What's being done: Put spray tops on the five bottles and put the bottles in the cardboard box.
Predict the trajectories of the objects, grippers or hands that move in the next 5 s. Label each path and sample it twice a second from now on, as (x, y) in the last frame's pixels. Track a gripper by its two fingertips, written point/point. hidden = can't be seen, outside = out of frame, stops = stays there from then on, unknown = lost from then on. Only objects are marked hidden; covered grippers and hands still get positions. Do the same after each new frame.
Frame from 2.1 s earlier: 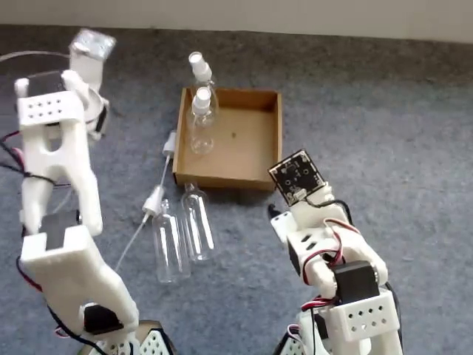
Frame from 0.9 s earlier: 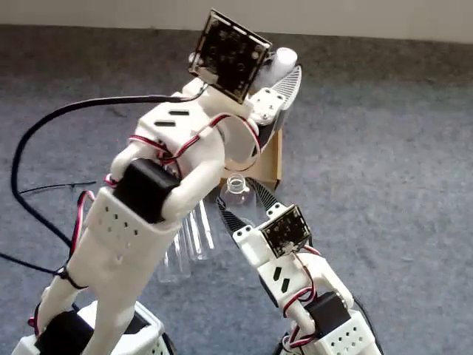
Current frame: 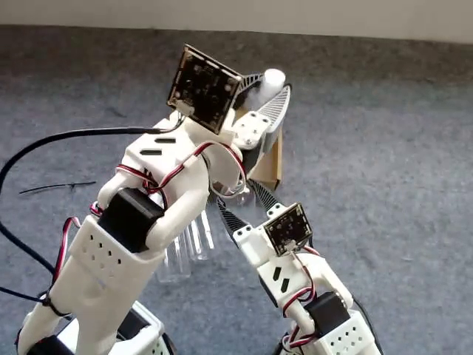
clear plastic bottle: (239, 203) (243, 204) (246, 205) (247, 207) (247, 207) (247, 207) (246, 207) (239, 199) (219, 176) (200, 153) (195, 143)
white spray top with tube: (262, 98) (263, 118) (254, 152) (248, 167) (249, 171) (249, 171) (249, 172) (243, 167) (220, 141) (197, 115) (192, 105)
left gripper: (290, 84)/(266, 74) (286, 106)/(265, 97) (271, 143)/(253, 136) (260, 160)/(243, 153) (262, 147)/(244, 142) (258, 136)/(246, 134) (256, 145)/(247, 141) (241, 159)/(231, 155) (176, 163)/(167, 160) (112, 166)/(103, 164) (95, 167)/(86, 166)
right gripper: (218, 197)/(248, 178) (222, 195)/(255, 177) (225, 195)/(258, 177) (227, 195)/(258, 176) (228, 195)/(258, 175) (227, 193)/(258, 175) (227, 193)/(258, 176) (219, 186)/(250, 169) (198, 162)/(229, 144) (178, 138)/(208, 120) (174, 127)/(202, 109)

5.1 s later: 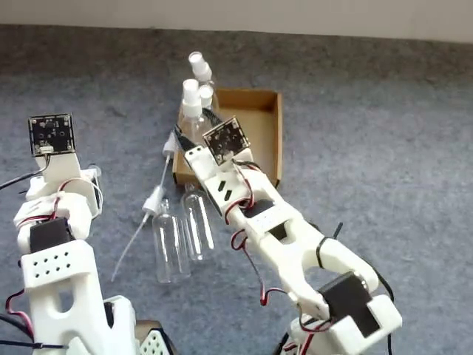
clear plastic bottle: (195, 142) (200, 148) (203, 152) (207, 155) (207, 155) (207, 154) (209, 153) (210, 153) (212, 155) stops
white spray top with tube: (192, 104) (197, 113) (200, 120) (204, 127) (203, 126) (204, 125) (207, 124) (209, 124) (213, 127) stops
right gripper: (175, 126)/(202, 108) (180, 132)/(207, 116) (184, 139)/(210, 123) (187, 145)/(214, 129) (186, 143)/(213, 128) (187, 143)/(214, 128) (190, 142)/(217, 126) (192, 142)/(218, 126) (195, 146)/(223, 128) (195, 146)/(228, 126) (194, 146)/(236, 123)

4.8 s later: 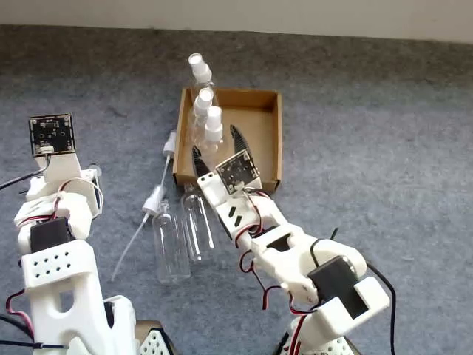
left gripper: (95, 167)/(86, 166) (95, 167)/(86, 166) (95, 167)/(86, 166) (95, 166)/(86, 164) (105, 161)/(94, 159) (130, 154)/(116, 151) (156, 146)/(137, 143) (172, 143)/(151, 139) (174, 144)/(155, 140) (173, 144)/(154, 140) (164, 141)/(143, 137)
right gripper: (194, 146)/(231, 124) (194, 146)/(244, 122) (192, 148)/(242, 124) (189, 148)/(240, 121) (188, 162)/(239, 130) (192, 198)/(239, 160) (196, 233)/(239, 190) (199, 254)/(239, 208) stops

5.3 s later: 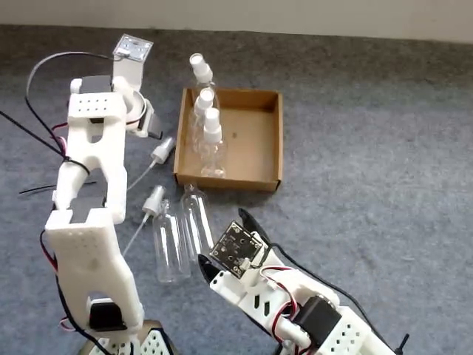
clear plastic bottle: (197, 223) (197, 223) (197, 223) (197, 223) (197, 223) (197, 224) (197, 225) (200, 227) (220, 236) (322, 203) (353, 193)
white spray top with tube: (158, 157) (158, 157) (158, 157) (131, 158) (104, 159) (92, 160) (84, 161) (82, 161) (82, 161) (83, 162) (85, 165)
left gripper: (158, 138)/(136, 135) (164, 148)/(144, 141) (169, 157)/(152, 146) (141, 160)/(125, 151) (113, 164)/(99, 156) (101, 165)/(86, 158) (93, 167)/(78, 159) (92, 167)/(76, 160) (92, 167)/(76, 160) (92, 168)/(77, 161) (95, 172)/(79, 165)
right gripper: (199, 254)/(239, 208) (201, 257)/(237, 214) (204, 260)/(235, 220) (189, 255)/(220, 221) (174, 251)/(204, 222) (177, 243)/(206, 221) (184, 235)/(212, 221) (191, 239)/(214, 226) (228, 261)/(247, 241) (317, 232)/(340, 219) (342, 213)/(366, 206)

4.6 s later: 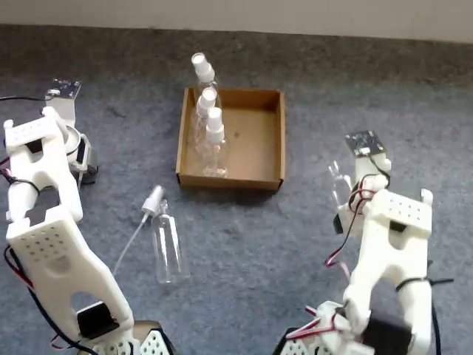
clear plastic bottle: (346, 195) (354, 193) (358, 191) (356, 187) (356, 185) (357, 183) hidden hidden hidden (313, 174) (284, 185)
white spray top with tube: (83, 162) (86, 166) (88, 168) (88, 168) (88, 168) (90, 167) (95, 166) (85, 150) (76, 135) (86, 119) (174, 104)
left gripper: (92, 169)/(77, 161) (95, 173)/(80, 166) (97, 176)/(81, 169) (97, 176)/(81, 169) (97, 176)/(81, 169) (100, 174)/(84, 167) (103, 158)/(87, 153) (95, 137)/(78, 133) (86, 117)/(69, 113) (100, 97)/(81, 94) (201, 81)/(179, 74)
right gripper: (337, 223)/(361, 213) (343, 211)/(367, 204) (346, 195)/(370, 190) (343, 184)/(368, 179) (341, 186)/(367, 181) (341, 185)/(367, 180) (330, 176)/(357, 168) (316, 177)/(345, 167) (302, 178)/(333, 165) (286, 180)/(318, 165) (258, 183)/(293, 167)

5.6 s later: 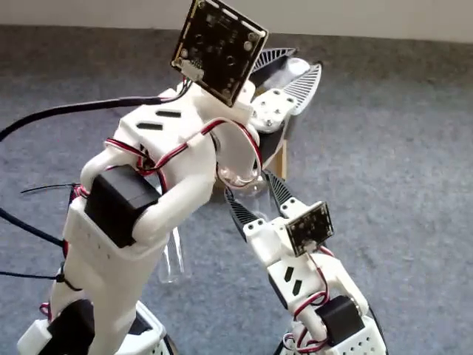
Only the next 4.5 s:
clear plastic bottle: (249, 197) (259, 198) (271, 200) (275, 200) (272, 170) (268, 141) (267, 146) (267, 156) (267, 144) (267, 104)
white spray top with tube: (279, 85) (282, 108) (272, 146) (271, 152) (263, 120) (256, 88) (264, 90) (275, 110) (280, 108) (275, 64)
left gripper: (321, 63)/(297, 50) (317, 89)/(296, 76) (292, 133)/(272, 121) (291, 138)/(263, 124) (259, 155)/(234, 142) (226, 173)/(205, 161) (254, 196)/(227, 169) (268, 197)/(239, 166) (239, 182)/(200, 161) (174, 166)/(103, 164)
right gripper: (225, 188)/(264, 170) (232, 185)/(275, 170) (245, 188)/(287, 165) (248, 185)/(289, 163) (243, 151)/(284, 134) (237, 118)/(279, 106) (241, 120)/(286, 112) (245, 131)/(292, 124) (249, 121)/(292, 114) (251, 81)/(286, 76)

